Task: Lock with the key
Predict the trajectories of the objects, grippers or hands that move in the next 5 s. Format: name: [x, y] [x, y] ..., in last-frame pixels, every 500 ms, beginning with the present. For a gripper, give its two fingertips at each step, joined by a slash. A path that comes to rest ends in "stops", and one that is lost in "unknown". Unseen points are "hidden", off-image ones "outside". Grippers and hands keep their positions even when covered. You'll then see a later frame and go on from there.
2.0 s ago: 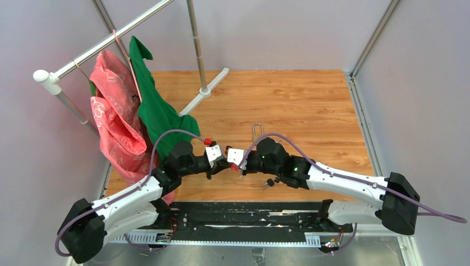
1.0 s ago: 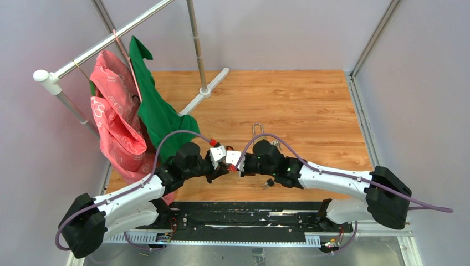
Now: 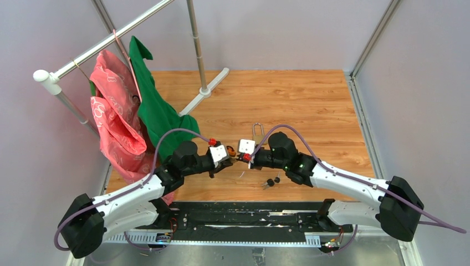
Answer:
robot's right gripper: [235, 159]/[235, 159] [239, 161]/[239, 156] [248, 168]/[250, 147] [246, 164]/[246, 156] [245, 164]/[245, 156] [243, 161]/[243, 160] [241, 158]/[241, 158] [241, 157]/[241, 157] [238, 158]/[238, 158] [236, 157]/[236, 157] [232, 160]/[232, 160]

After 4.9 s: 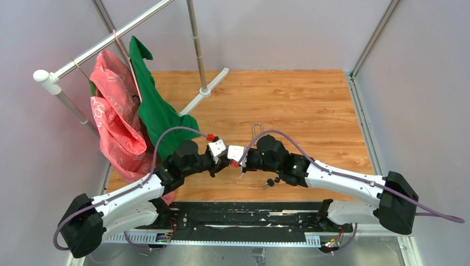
small brass padlock: hidden hidden [237, 140] [234, 130] [234, 131] [234, 131] [234, 131] [235, 132] [236, 134] [237, 139] [238, 140]
robot's left gripper: [233, 161]/[233, 161] [237, 158]/[237, 159] [236, 141]/[236, 141] [236, 136]/[236, 137] [237, 137]/[237, 137] [237, 137]/[237, 137] [237, 136]/[238, 137] [238, 137]/[238, 137] [238, 138]/[238, 138] [239, 143]/[240, 143] [240, 144]/[240, 144]
robot's right gripper: [233, 159]/[233, 159] [237, 153]/[238, 145] [242, 151]/[247, 130] [233, 139]/[242, 120] [232, 137]/[239, 119] [230, 136]/[234, 118] [231, 133]/[233, 121] [231, 137]/[233, 120] [252, 140]/[259, 117] [232, 134]/[236, 121] [238, 136]/[239, 129]

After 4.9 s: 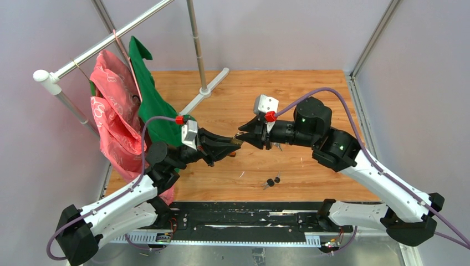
small brass padlock: [238, 140] [239, 141] [238, 141] [238, 140] [239, 135] [238, 137] [239, 137] [241, 136] [251, 127] [257, 129] [248, 150]
robot's left gripper: [240, 144]/[240, 144] [240, 145]/[240, 146] [240, 146]/[240, 146] [238, 136]/[241, 148] [234, 136]/[238, 151] [235, 134]/[238, 146] [238, 139]/[239, 146] [239, 141]/[239, 141] [236, 153]/[236, 153] [228, 174]/[228, 174] [219, 171]/[230, 176]
robot's right gripper: [236, 136]/[238, 129] [238, 135]/[238, 135] [238, 140]/[239, 137] [240, 135]/[240, 135] [242, 131]/[242, 131] [241, 133]/[241, 133] [242, 134]/[242, 134] [241, 134]/[241, 134] [259, 123]/[259, 123] [255, 125]/[255, 125] [250, 156]/[250, 156]

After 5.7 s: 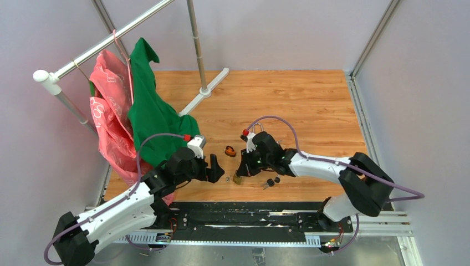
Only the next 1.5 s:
robot's left gripper: [206, 166]/[223, 170] [203, 163]/[220, 166] [187, 140]/[206, 145] [166, 134]/[187, 137]
robot's right gripper: [237, 173]/[237, 173] [236, 173]/[247, 169] [299, 125]/[319, 125] [320, 132]/[338, 140]

